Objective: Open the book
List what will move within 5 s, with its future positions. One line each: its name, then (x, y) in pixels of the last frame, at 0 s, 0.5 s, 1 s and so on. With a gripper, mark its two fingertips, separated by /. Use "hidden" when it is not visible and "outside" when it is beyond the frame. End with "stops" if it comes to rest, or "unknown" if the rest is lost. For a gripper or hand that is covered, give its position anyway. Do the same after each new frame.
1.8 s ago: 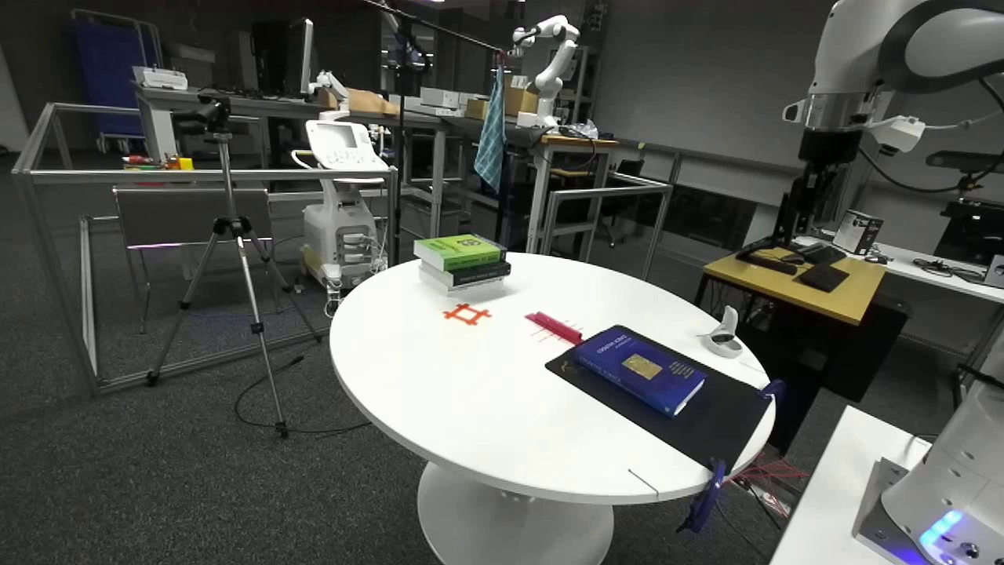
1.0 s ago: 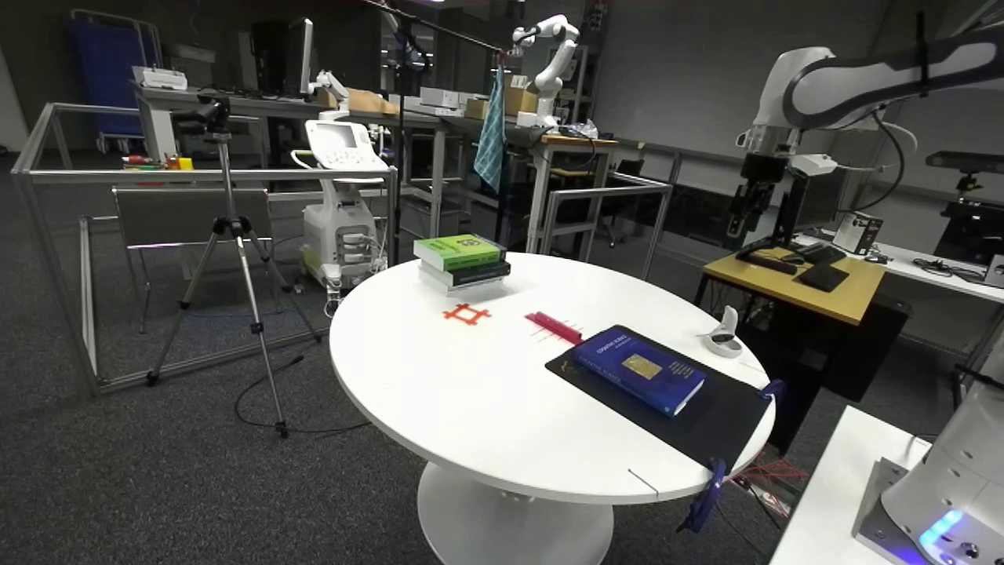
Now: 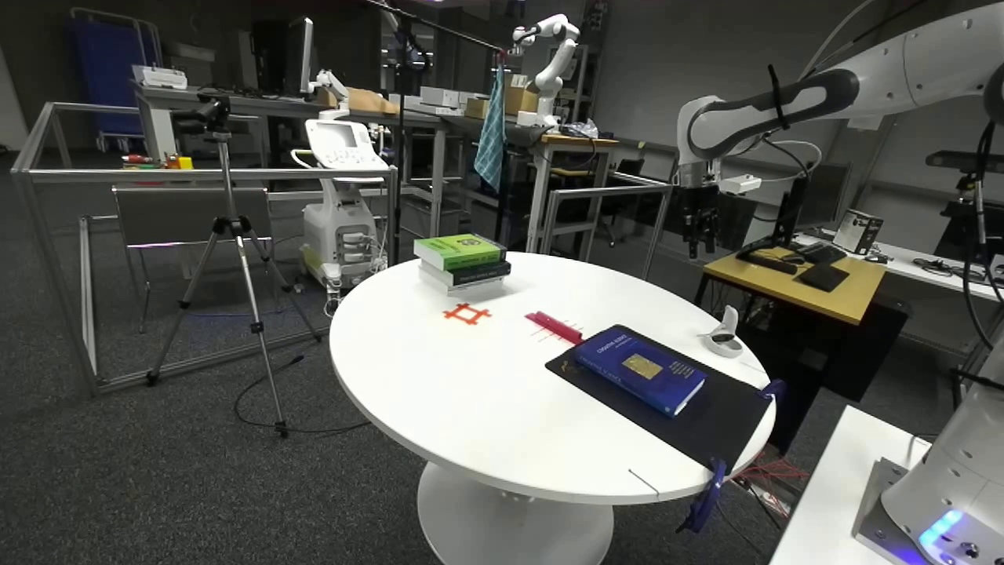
gripper: (710, 253)/(695, 261) (689, 267)/(672, 270) (695, 293)/(678, 298) (700, 329)/(688, 336) (699, 333)/(688, 340) (700, 335)/(690, 342) (698, 333)/(688, 340) (692, 337)/(683, 343) (686, 345)/(677, 352) (694, 338)/(688, 341) (688, 342)/(680, 343)

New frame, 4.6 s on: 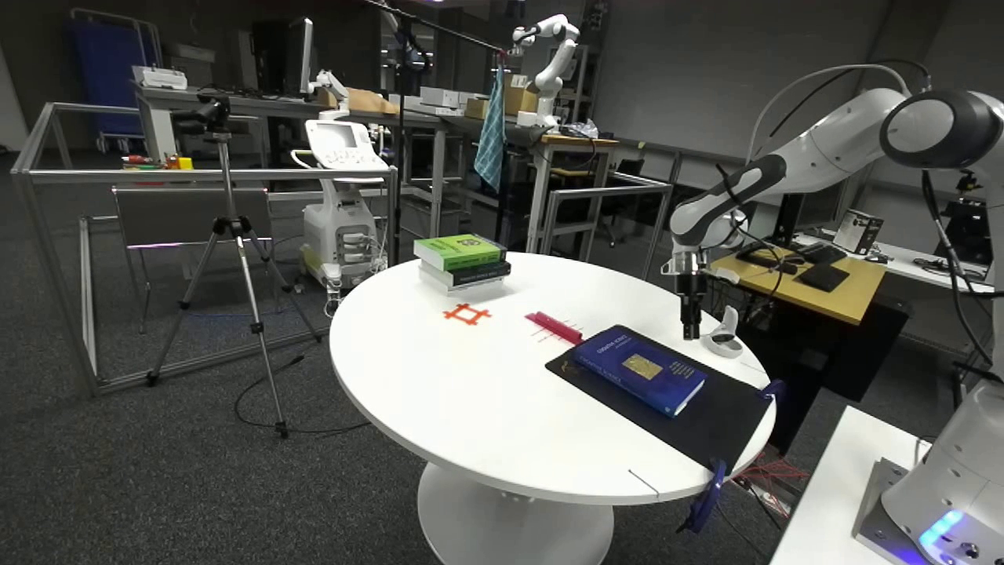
gripper: (695, 339)/(689, 341) (687, 342)/(678, 343) (682, 343)/(673, 341) (671, 346)/(664, 343) (669, 354)/(663, 352) (665, 358)/(661, 355) (662, 354)/(658, 351) stops

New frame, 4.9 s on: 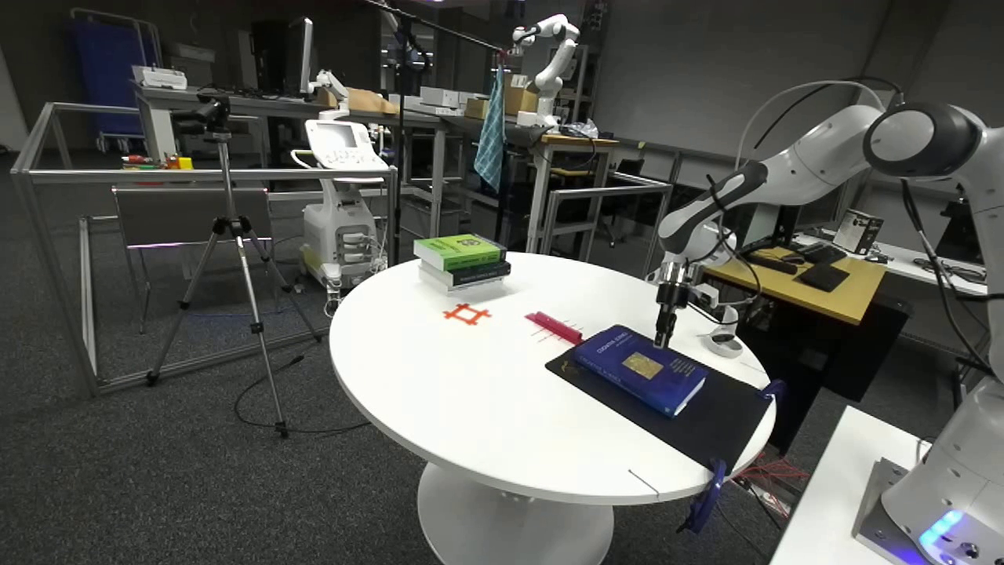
gripper: (663, 352)/(659, 349) (661, 341)/(658, 338) (662, 334)/(660, 332) (666, 330)/(665, 328) (669, 327)/(669, 325) (672, 323)/(675, 323) (675, 327)/(681, 328) (672, 334)/(681, 338) (665, 346)/(677, 355) (658, 356)/(672, 368) (645, 369)/(656, 386)

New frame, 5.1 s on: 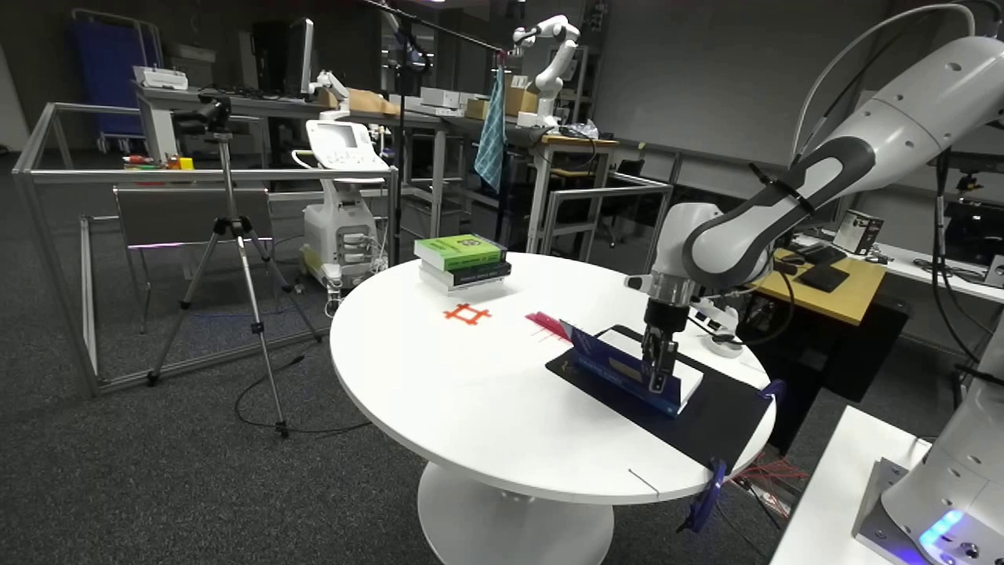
blue hardcover book: (634, 367) (635, 370) (635, 372) (635, 372) (635, 372) (635, 372) (633, 373) (627, 376) (624, 381) stops
gripper: (643, 374)/(654, 392) (643, 379)/(653, 400) (643, 384)/(654, 407) (644, 388)/(653, 410) (643, 391)/(653, 413) (643, 391)/(653, 414) (643, 392)/(652, 414) (629, 383)/(640, 407) (625, 387)/(638, 412) (625, 395)/(639, 420) (624, 399)/(635, 424)

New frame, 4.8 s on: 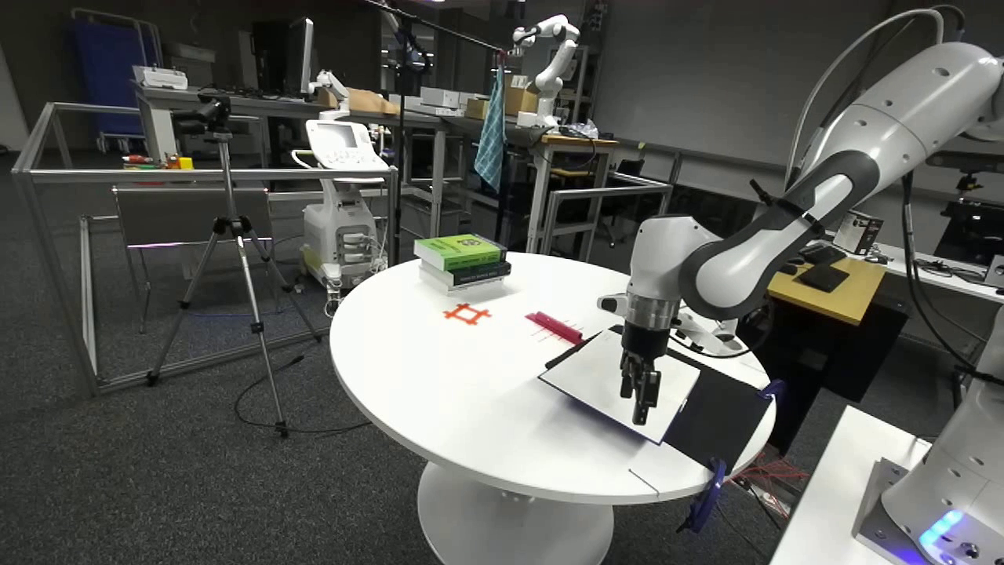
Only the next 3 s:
gripper: (624, 397)/(637, 423) (623, 405)/(633, 430) (620, 411)/(627, 437) (616, 415)/(621, 441) (605, 404)/(610, 429) (598, 365)/(603, 390) (619, 313)/(622, 333)

